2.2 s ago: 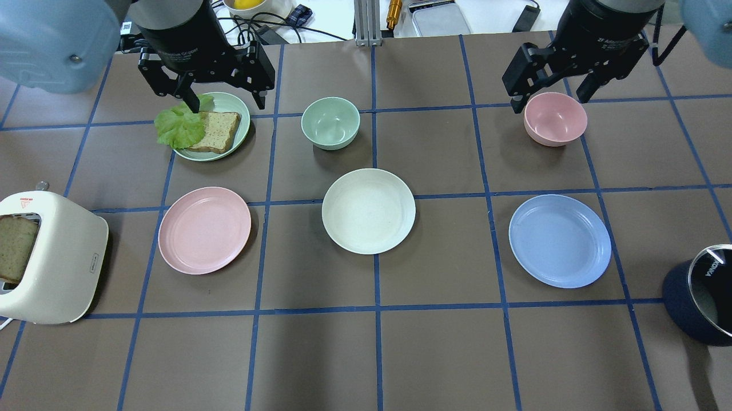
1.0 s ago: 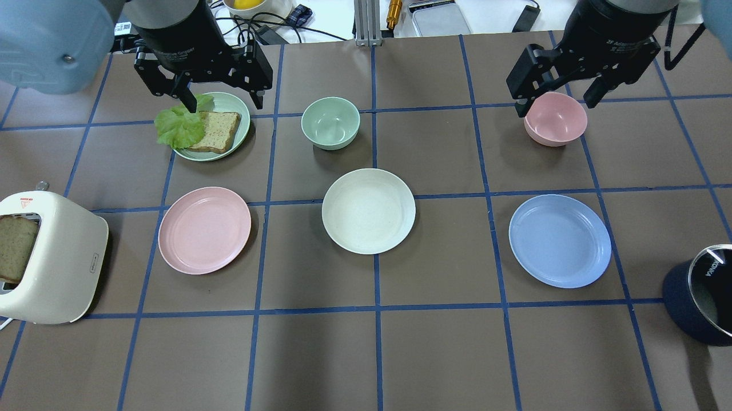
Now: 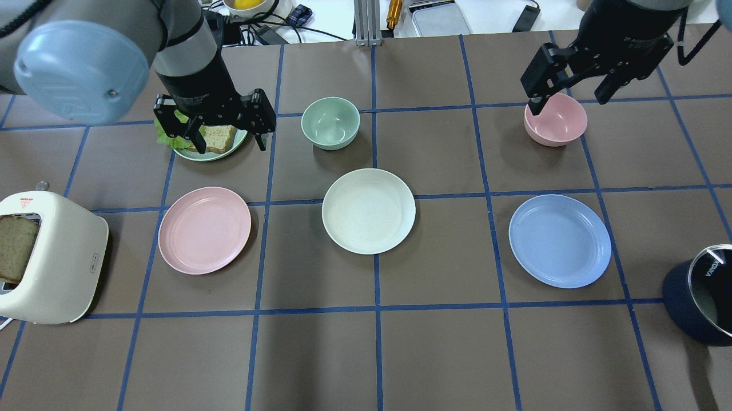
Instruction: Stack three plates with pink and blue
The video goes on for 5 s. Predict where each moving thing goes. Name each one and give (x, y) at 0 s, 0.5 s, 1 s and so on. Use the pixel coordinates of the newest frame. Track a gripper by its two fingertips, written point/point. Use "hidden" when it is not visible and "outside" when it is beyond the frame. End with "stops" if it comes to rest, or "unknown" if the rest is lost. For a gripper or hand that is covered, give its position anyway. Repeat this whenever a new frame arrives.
pink plate: (205, 231) (205, 231) (205, 231) (205, 233) (206, 236) (250, 220) (301, 201) (337, 192) (352, 199) (366, 206) (369, 209)
robot's left gripper: (205, 147)/(261, 144) (216, 218)/(261, 215) (229, 233)/(269, 230) (244, 236)/(261, 235) (251, 229)/(254, 229) (289, 208)/(291, 208) (346, 192)/(348, 192) (386, 192)/(388, 192) (406, 209)/(408, 209) (411, 208)/(414, 209) (393, 181)/(427, 189)
robot's right gripper: (535, 108)/(596, 100) (602, 113)/(658, 107) (630, 140)/(678, 134) (625, 179)/(668, 172) (609, 202)/(648, 194) (603, 210)/(635, 203) (597, 217)/(625, 211) (595, 220)/(619, 215) (593, 224)/(614, 221) (593, 227)/(609, 224) (596, 226)/(606, 225)

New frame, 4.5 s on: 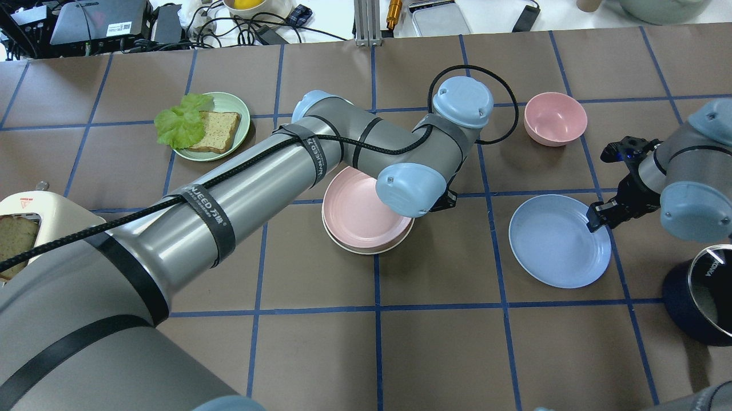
blue plate: (559, 241) (559, 241) (560, 233) (562, 225) (560, 198) (544, 179) (489, 167) (429, 157) (394, 162) (366, 175) (359, 190)
robot's left gripper: (410, 207)/(415, 209) (391, 178)/(428, 186) (344, 140)/(390, 141) (256, 117)/(307, 111) (205, 114)/(263, 104) (194, 108)/(252, 98) (191, 112)/(249, 104) (192, 114)/(251, 105) (192, 114)/(250, 105) (187, 111)/(245, 101) (184, 112)/(243, 102)
robot's right gripper: (593, 227)/(609, 224) (596, 226)/(605, 225) (603, 222)/(605, 222) (609, 214)/(611, 214) (614, 191)/(616, 191) (587, 174)/(589, 175) (536, 164)/(538, 165) (481, 160)/(483, 161) (446, 165)/(448, 166) (414, 181)/(416, 181) (407, 194)/(409, 195)

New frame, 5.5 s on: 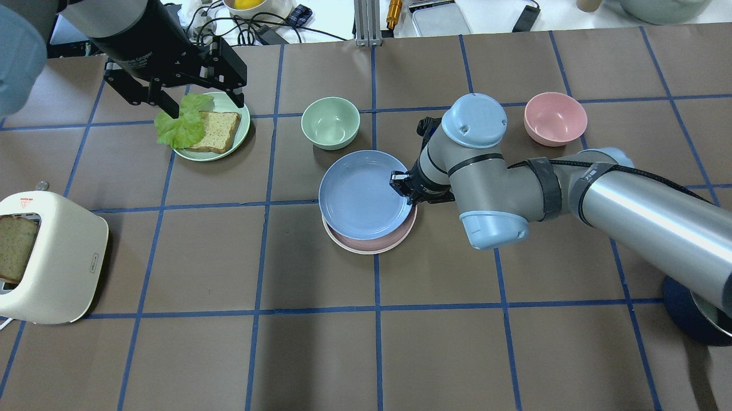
robot's left gripper: (180, 112)/(240, 102) (179, 113)/(239, 103) (177, 112)/(237, 102) (177, 112)/(237, 102) (177, 112)/(237, 102) (176, 112)/(236, 101) (175, 112)/(235, 102) (175, 113)/(235, 102) (176, 113)/(235, 103) (175, 119)/(235, 108) (170, 129)/(231, 120)
robot's right gripper: (414, 198)/(416, 198) (415, 199)/(417, 199) (416, 202)/(418, 203) (414, 201)/(419, 202) (401, 181)/(432, 190) (403, 148)/(437, 156) (432, 124)/(469, 129) (485, 114)/(527, 113) (523, 113)/(569, 110) (533, 105)/(585, 104) (521, 95)/(574, 95)

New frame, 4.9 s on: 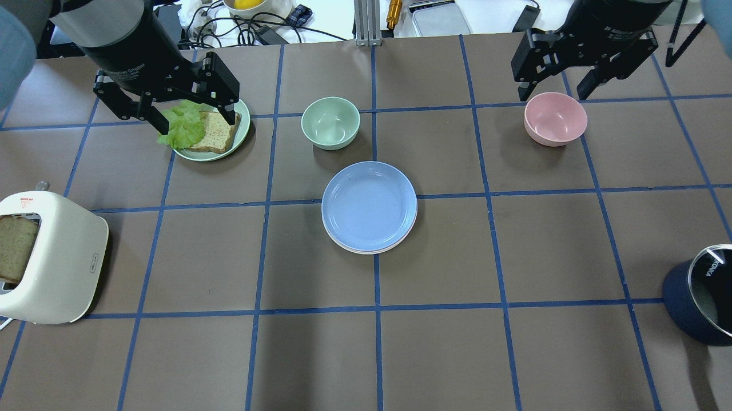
robot's right gripper: (524, 95)/(577, 94) (507, 96)/(560, 94) (510, 100)/(564, 97) (510, 105)/(566, 99) stops

